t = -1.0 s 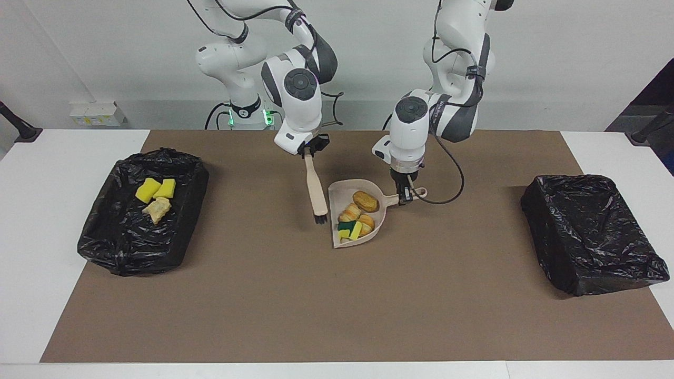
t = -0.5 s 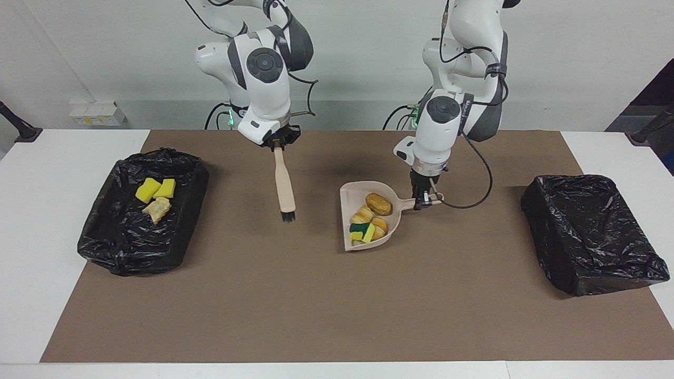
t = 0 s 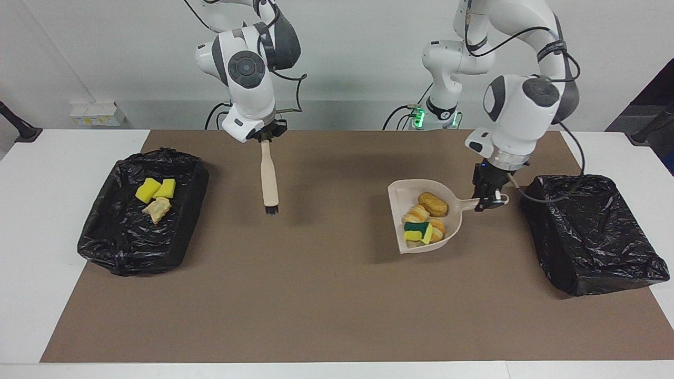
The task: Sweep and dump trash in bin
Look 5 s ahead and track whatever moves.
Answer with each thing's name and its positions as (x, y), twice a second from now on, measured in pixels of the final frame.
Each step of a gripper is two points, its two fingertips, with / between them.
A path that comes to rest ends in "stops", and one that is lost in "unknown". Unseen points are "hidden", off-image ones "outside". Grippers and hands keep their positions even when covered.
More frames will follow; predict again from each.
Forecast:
beige hand brush: (269, 174) (299, 165) (338, 171) stops
beige dustpan: (429, 215) (498, 212) (560, 208) (584, 204) (607, 206) (628, 212) (634, 207) (644, 191) (623, 189) (561, 202) (462, 230)
brown oval potato: (433, 203) (500, 197) (559, 192) (583, 188) (608, 189) (630, 195) (596, 201) (580, 195) hidden (579, 192) (579, 192)
yellow and green sponge: (418, 233) (495, 229) (563, 224) (588, 220) (613, 223) (627, 232) (587, 241) (575, 247) stops
striped croissant piece: (416, 215) (486, 212) (547, 207) (572, 203) (596, 205) (614, 213) (586, 218) (574, 219) stops
golden bread piece: (434, 228) (508, 224) (573, 219) (599, 215) (624, 217) (643, 225) (605, 234) (588, 236) stops
robot's left gripper: (475, 202)/(478, 210) (549, 191)/(556, 199) (609, 183)/(618, 192) (639, 174)/(649, 182) (662, 175)/(672, 183) outside outside outside outside (625, 179)/(630, 188) (500, 199)/(507, 208)
robot's right gripper: (261, 141)/(269, 140) (295, 133)/(303, 133) (336, 146)/(343, 146) (335, 148)/(342, 148) (331, 150)/(350, 149) (300, 170)/(328, 171) (249, 175)/(282, 180) (182, 127)/(221, 132) (138, 112)/(176, 115) stops

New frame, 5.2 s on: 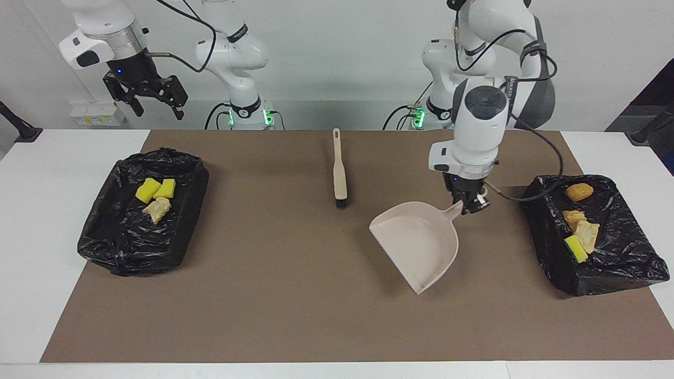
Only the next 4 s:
beige dustpan: (419, 243) (373, 269) (361, 278) stops
robot's left gripper: (455, 205)/(463, 213) (381, 220)/(391, 223) (352, 237)/(362, 237) (346, 238)/(364, 238) (393, 229)/(424, 228) (478, 185)/(511, 188) (523, 136)/(560, 140) (533, 132)/(573, 137) (532, 133)/(572, 137)

